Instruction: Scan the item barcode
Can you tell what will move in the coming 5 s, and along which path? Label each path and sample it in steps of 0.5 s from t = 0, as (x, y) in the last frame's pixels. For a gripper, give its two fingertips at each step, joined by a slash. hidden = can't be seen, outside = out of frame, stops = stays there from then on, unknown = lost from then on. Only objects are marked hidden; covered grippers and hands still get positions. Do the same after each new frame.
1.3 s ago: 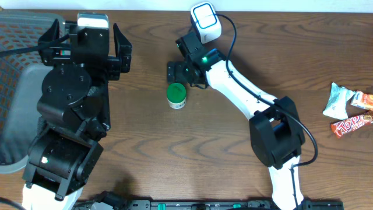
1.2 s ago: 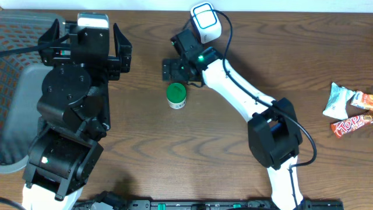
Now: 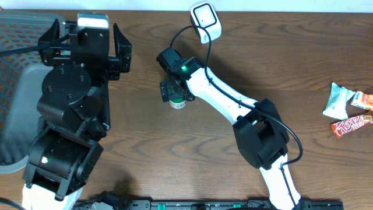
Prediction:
white jar with green lid: (176, 96) (187, 95) (198, 95) (209, 96) (223, 104) (237, 112) (233, 102) (227, 77) (217, 40) hidden hidden
robot's right gripper: (168, 95)/(192, 92) (172, 99)/(191, 96) (179, 98)/(197, 96) (205, 95)/(223, 96) (223, 100)/(240, 105) (224, 114)/(240, 118) (222, 111)/(237, 116) (214, 75)/(228, 77) (205, 39)/(219, 35) (204, 19)/(219, 14) (208, 9)/(224, 5)

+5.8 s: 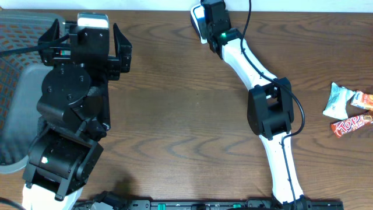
white jar with green lid: hidden hidden hidden (326, 73) (321, 89) (321, 90) hidden hidden (322, 89) hidden hidden
robot's right gripper: (206, 20)/(222, 16) (237, 24)/(256, 22) (302, 46)/(320, 52) (319, 69)/(335, 79) (315, 86)/(327, 98) (312, 82)/(330, 102) (338, 65)/(357, 91) (266, 46)/(295, 62) (229, 48)/(260, 57) (230, 34)/(263, 40) (237, 27)/(274, 25)

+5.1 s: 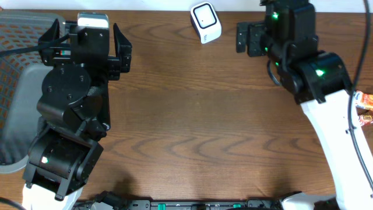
robot's left gripper: (61, 21)/(114, 26) (61, 21)/(114, 26) (61, 21)/(114, 26) (61, 21)/(114, 26) (61, 21)/(114, 26) (61, 21)/(114, 26) (61, 21)/(114, 26) (61, 21)/(114, 26) (61, 21)/(114, 26) (61, 23)/(114, 28) (75, 73)/(117, 80)
robot's right gripper: (240, 27)/(278, 23) (256, 44)/(298, 38) (279, 93)/(318, 91) (288, 108)/(325, 110) (286, 112)/(319, 117) (281, 116)/(312, 122) (285, 116)/(317, 123) (281, 117)/(314, 121) stops

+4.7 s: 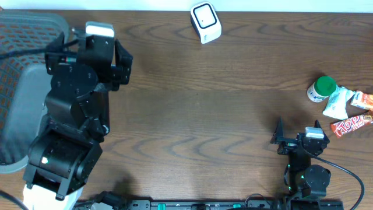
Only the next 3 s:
robot's left gripper: (66, 35)/(115, 42) (70, 100)/(110, 100) (83, 114)/(118, 112) (89, 120)/(123, 118) (93, 120)/(126, 118) stops

